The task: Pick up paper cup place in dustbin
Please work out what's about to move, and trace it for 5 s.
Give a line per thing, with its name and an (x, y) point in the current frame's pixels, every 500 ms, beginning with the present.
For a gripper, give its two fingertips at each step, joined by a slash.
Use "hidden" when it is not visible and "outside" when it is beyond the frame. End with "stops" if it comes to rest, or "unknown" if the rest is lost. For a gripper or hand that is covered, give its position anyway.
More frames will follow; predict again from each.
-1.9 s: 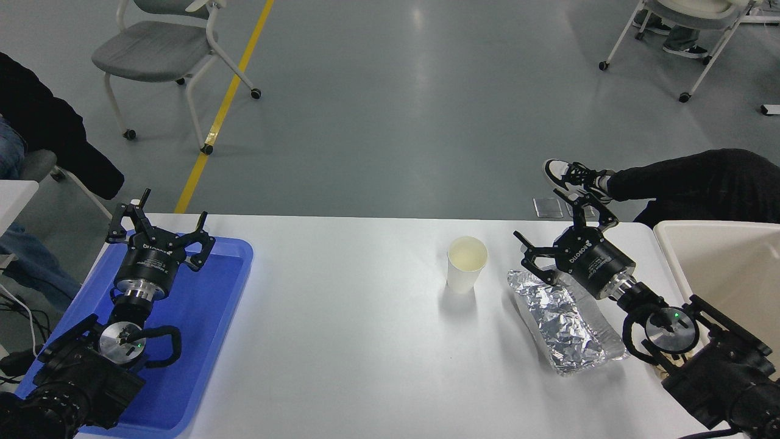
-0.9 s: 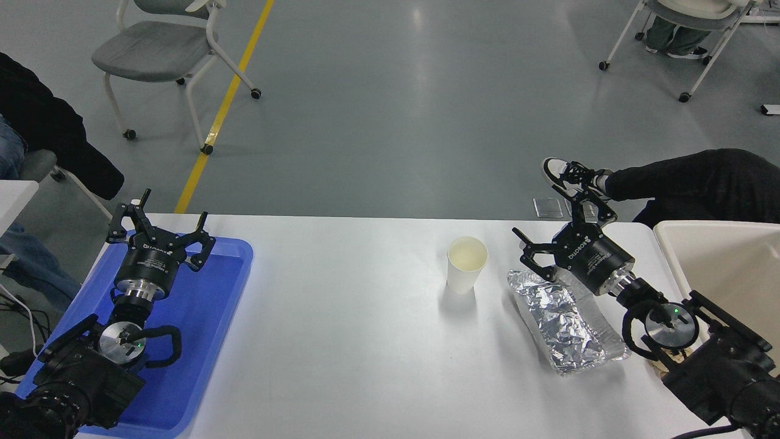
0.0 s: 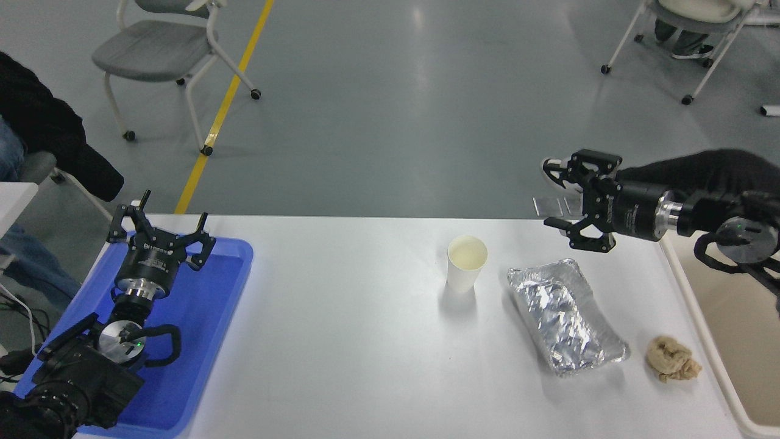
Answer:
robot's right gripper: (544, 172)/(546, 223) (553, 201)/(592, 233) (551, 227)/(607, 227) (568, 259)/(634, 247) (578, 267)/(652, 259) (583, 257)/(657, 250) (547, 255)/(613, 246) (482, 222)/(536, 218) (471, 235)/(517, 236) (472, 255)/(516, 258) (482, 269)/(509, 272)

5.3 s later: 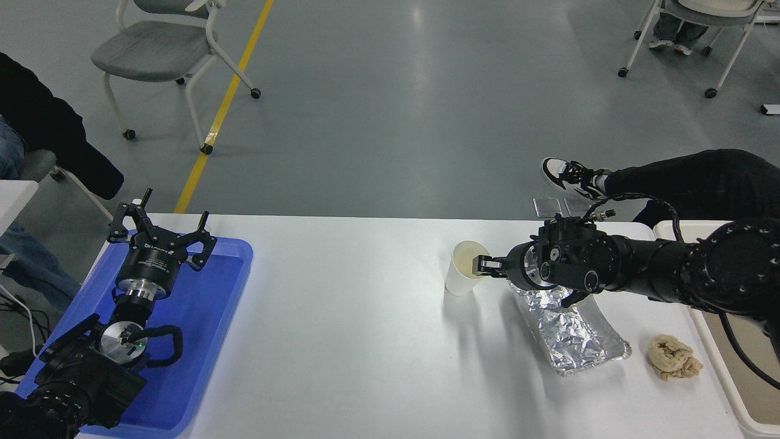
white paper cup: (466, 268) (475, 263) (517, 227) (562, 190) (620, 171) (712, 171) hidden hidden (774, 278) (764, 305) hidden
robot's right gripper: (494, 272)/(494, 272) (495, 265)/(495, 265) (535, 229)/(535, 229) (589, 177)/(589, 177) (642, 157)/(642, 157) outside outside outside outside outside (775, 307)/outside

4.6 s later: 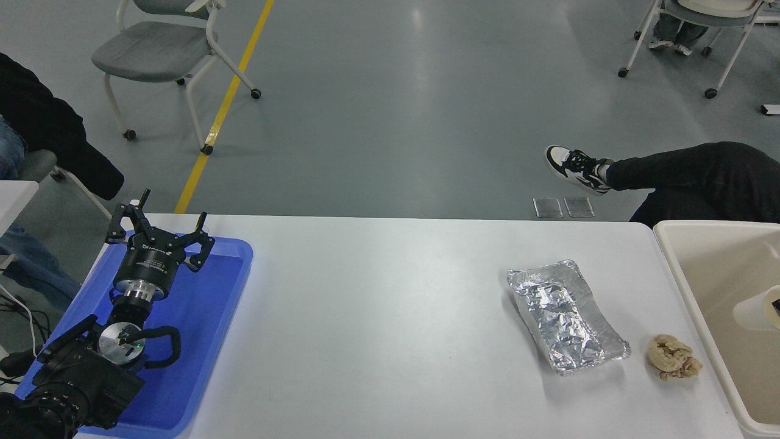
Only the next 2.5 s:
robot's right gripper: outside (772, 306)/outside (716, 265)/(757, 301) (643, 233)/(697, 245) (579, 249)/(636, 245) (541, 244)/(603, 236)

